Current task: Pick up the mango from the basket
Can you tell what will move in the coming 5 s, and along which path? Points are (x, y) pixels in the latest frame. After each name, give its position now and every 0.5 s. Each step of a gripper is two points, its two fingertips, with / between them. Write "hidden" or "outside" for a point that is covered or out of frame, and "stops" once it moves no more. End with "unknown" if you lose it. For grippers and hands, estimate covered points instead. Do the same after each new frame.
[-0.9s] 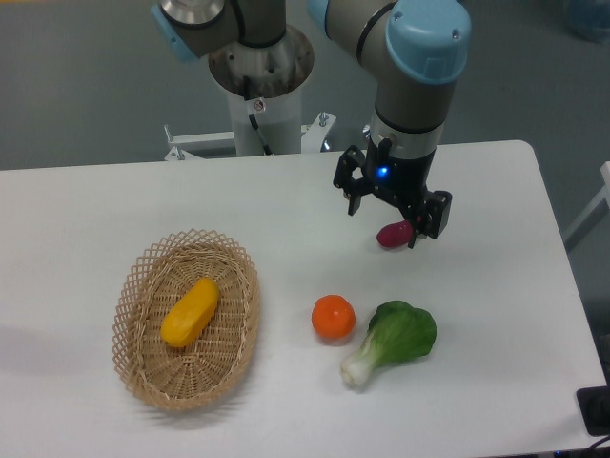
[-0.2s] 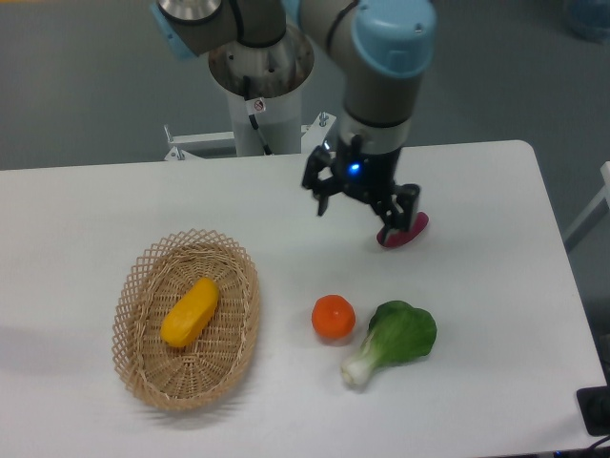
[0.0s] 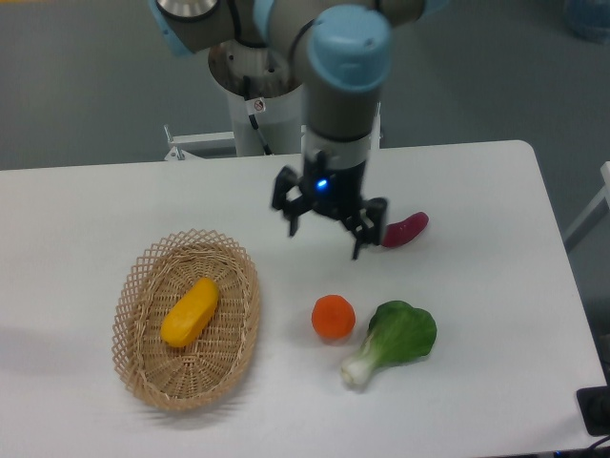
yellow mango: (190, 312) (190, 312) (190, 312) (190, 312) (190, 312) (190, 313) (193, 318) (199, 322) (280, 305) (360, 288) (412, 267)
gripper: (352, 254)/(294, 232) (269, 288)/(213, 272) (235, 314)/(187, 294) (224, 319)/(181, 296) (216, 326)/(175, 302) (212, 328)/(174, 306) (202, 326)/(183, 315) (205, 329)/(185, 319) (278, 321)/(255, 312) (371, 294)/(347, 282) (440, 270)/(416, 256)

